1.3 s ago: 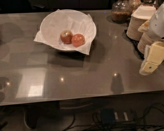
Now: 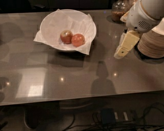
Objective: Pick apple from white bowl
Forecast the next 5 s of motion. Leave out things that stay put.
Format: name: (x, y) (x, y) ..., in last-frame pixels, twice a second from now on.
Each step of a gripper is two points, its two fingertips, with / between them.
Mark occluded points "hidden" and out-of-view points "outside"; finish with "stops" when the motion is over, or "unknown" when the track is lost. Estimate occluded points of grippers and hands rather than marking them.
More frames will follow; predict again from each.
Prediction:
robot gripper with cream fingers: (117, 58)/(117, 52) (104, 50)/(104, 45) (92, 43)/(92, 39) (83, 39)/(84, 34) (82, 39)/(83, 34) (77, 40)/(79, 34) (75, 42)/(77, 35) (75, 45)/(77, 36) (75, 48)/(77, 38) stops

